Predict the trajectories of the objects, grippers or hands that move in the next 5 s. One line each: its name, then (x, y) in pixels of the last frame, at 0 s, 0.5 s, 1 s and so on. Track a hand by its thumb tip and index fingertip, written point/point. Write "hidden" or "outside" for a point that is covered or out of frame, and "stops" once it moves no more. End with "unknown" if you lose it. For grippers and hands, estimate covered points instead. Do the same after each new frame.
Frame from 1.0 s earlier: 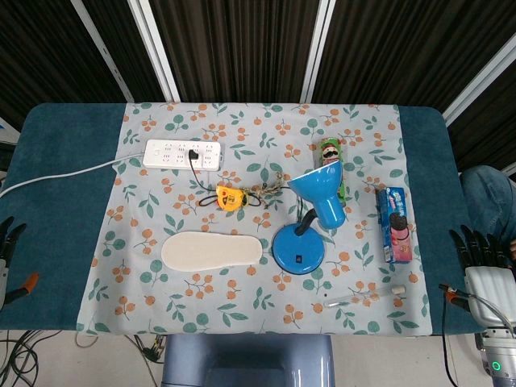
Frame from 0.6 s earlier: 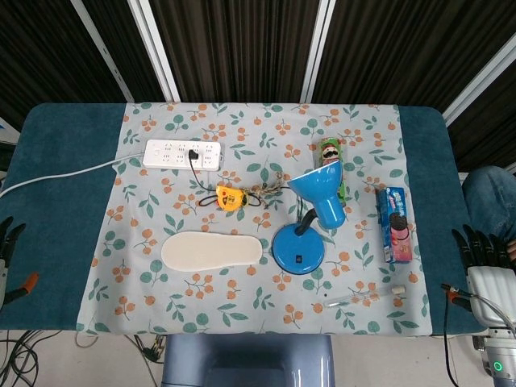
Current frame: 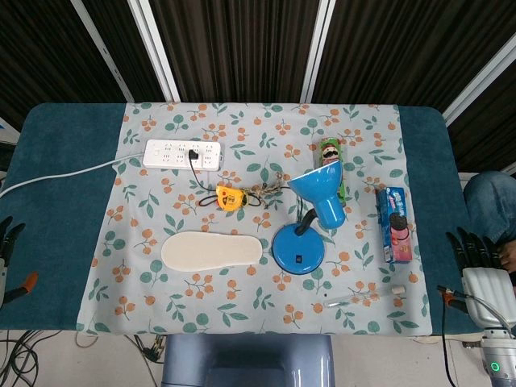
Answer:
right robot hand: (438, 287)/(447, 233) (409, 294)/(410, 241) (358, 295)/(352, 248) (326, 289)/(318, 250) (312, 292)/(302, 255) (306, 293)/(297, 258) (306, 294)/(297, 259) (306, 294)/(297, 259) (305, 294)/(296, 258) (314, 286)/(307, 249) (345, 284)/(340, 240)
human hand on the right: (498, 252)/(501, 260) (488, 253)/(491, 265) (483, 255)/(488, 268) stops

